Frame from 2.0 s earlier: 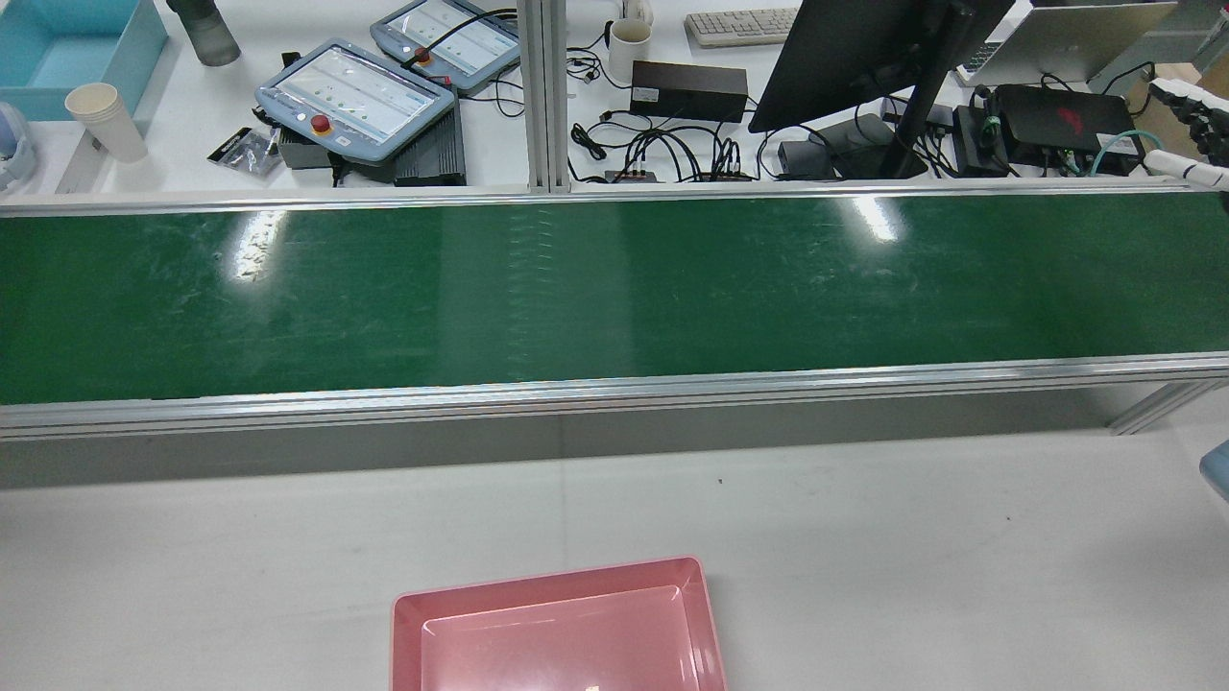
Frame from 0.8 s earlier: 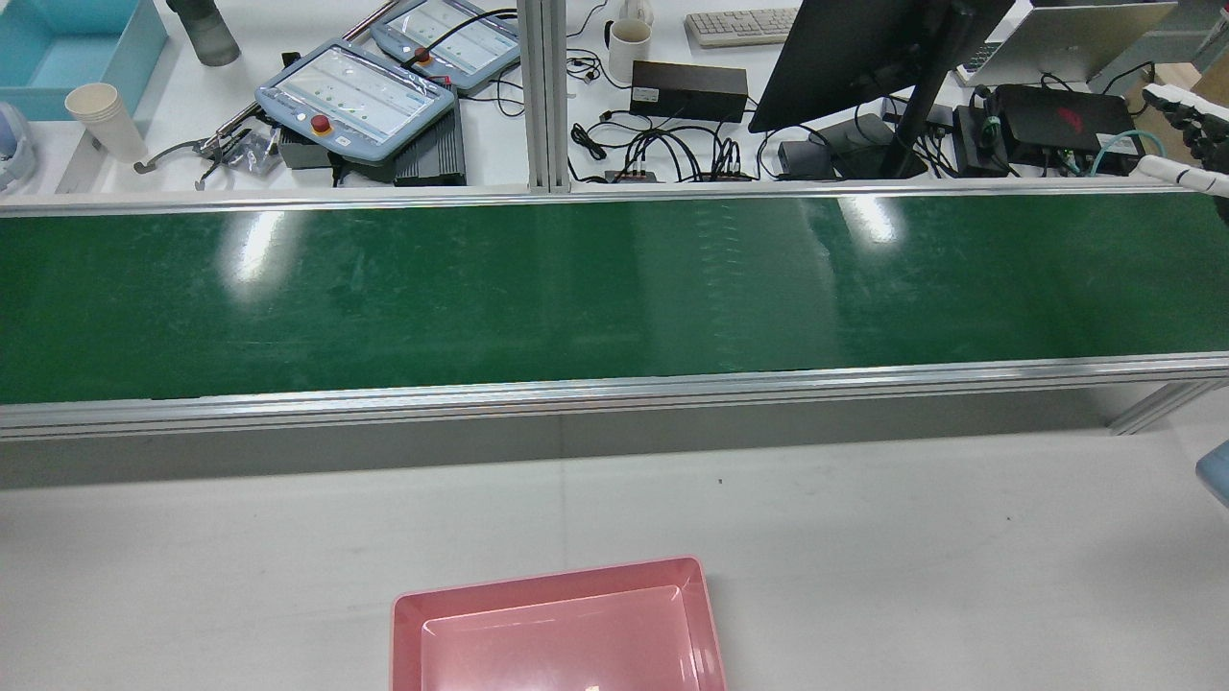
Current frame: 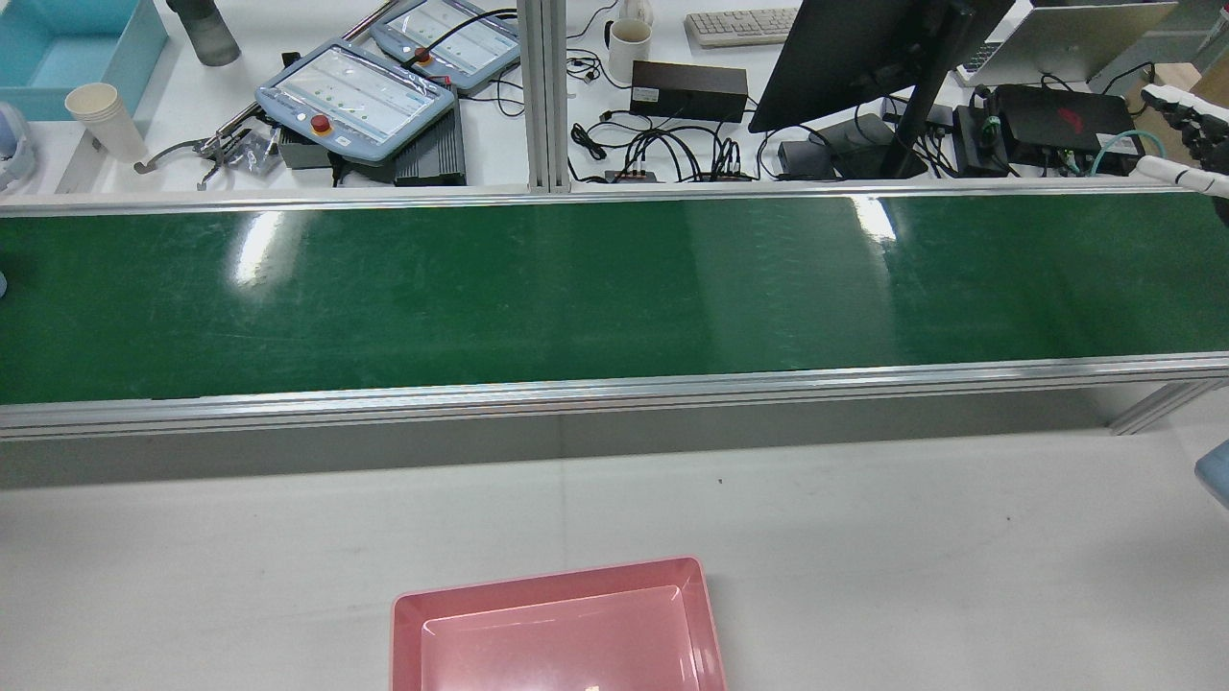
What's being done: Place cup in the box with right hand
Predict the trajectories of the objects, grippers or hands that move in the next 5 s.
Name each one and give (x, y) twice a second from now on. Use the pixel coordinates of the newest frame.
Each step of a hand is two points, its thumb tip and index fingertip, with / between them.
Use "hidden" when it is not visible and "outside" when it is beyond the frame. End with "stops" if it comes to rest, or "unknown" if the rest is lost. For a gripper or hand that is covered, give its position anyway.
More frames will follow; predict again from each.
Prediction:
blue plastic cup: (0, 280) (78, 253) (187, 246) (216, 246) (320, 242) (413, 240) (502, 237) (592, 234) (633, 234) (711, 232) (787, 230)
right robot hand: (1139, 163)/(1146, 88) (1137, 163)/(1131, 98) (1122, 154)/(1087, 103) (1081, 189)/(1069, 107) (1019, 228)/(1019, 118) (1005, 233)/(1004, 124) (998, 234)/(993, 130) (993, 236)/(987, 132) (983, 246)/(973, 141) (974, 253)/(962, 155) (968, 258)/(955, 161)

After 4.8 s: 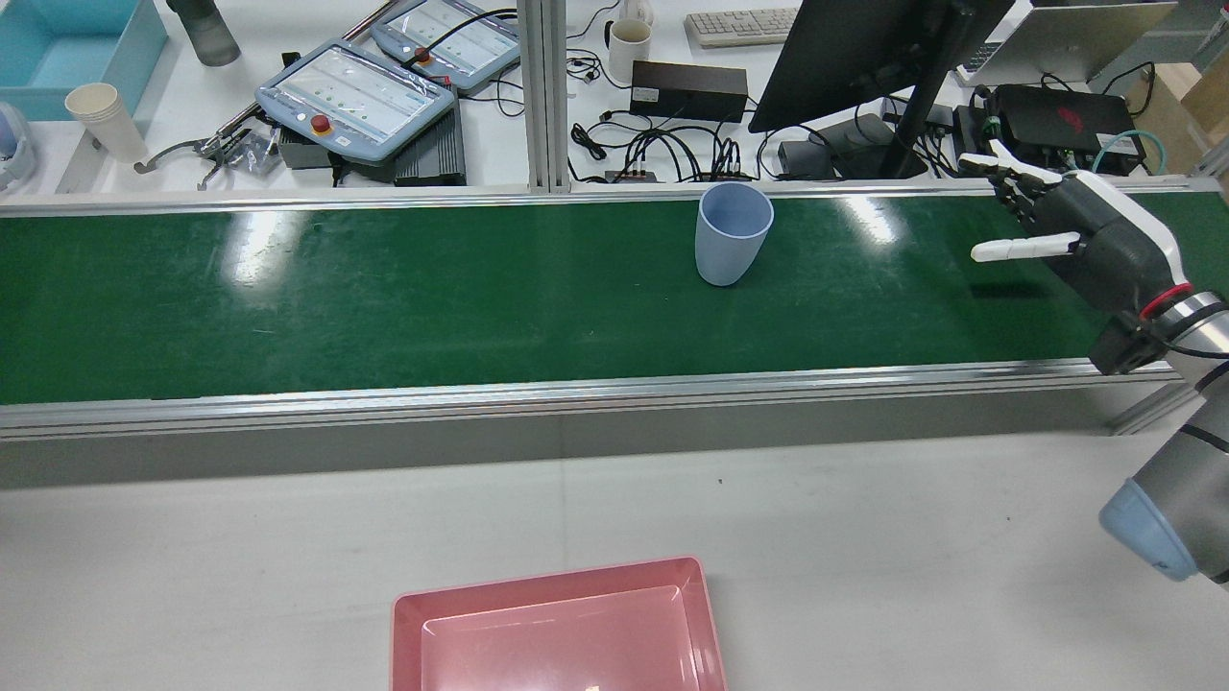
blue plastic cup: (732, 230) (858, 229) (912, 227) (961, 228) (999, 231) (996, 213) (962, 209) (672, 518) (615, 590) (603, 606) (600, 626)
right robot hand: (974, 253)/(962, 155) (960, 263)/(945, 169) (956, 269)/(940, 174) (955, 264)/(940, 190) (957, 255)/(942, 208) (952, 239)/(931, 193) (920, 242)/(888, 192) (638, 587)/(590, 502) (586, 657)/(520, 531) (573, 673)/(505, 515) (586, 680)/(505, 510)

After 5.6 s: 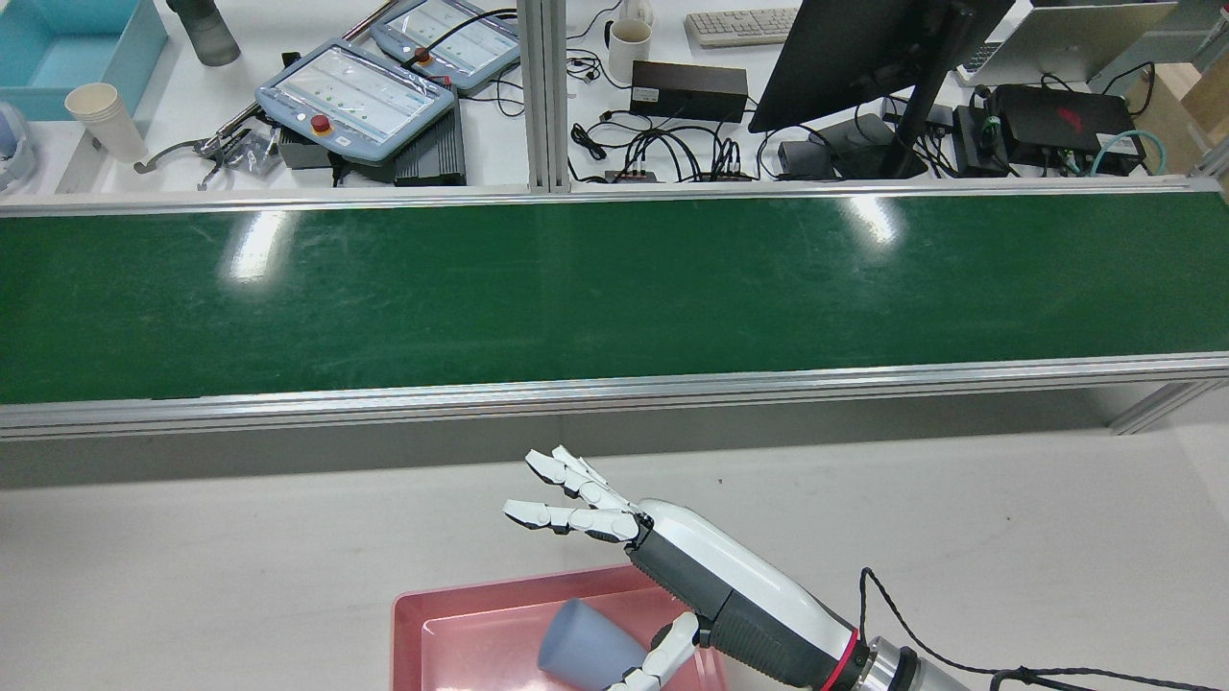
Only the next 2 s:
blue plastic cup: (597, 651) (553, 644) (544, 632) stops
right robot hand: (603, 689)/(505, 507) (569, 681)/(512, 492) (812, 301)/(793, 169) (954, 217)/(958, 98) (1072, 159)/(1095, 50)

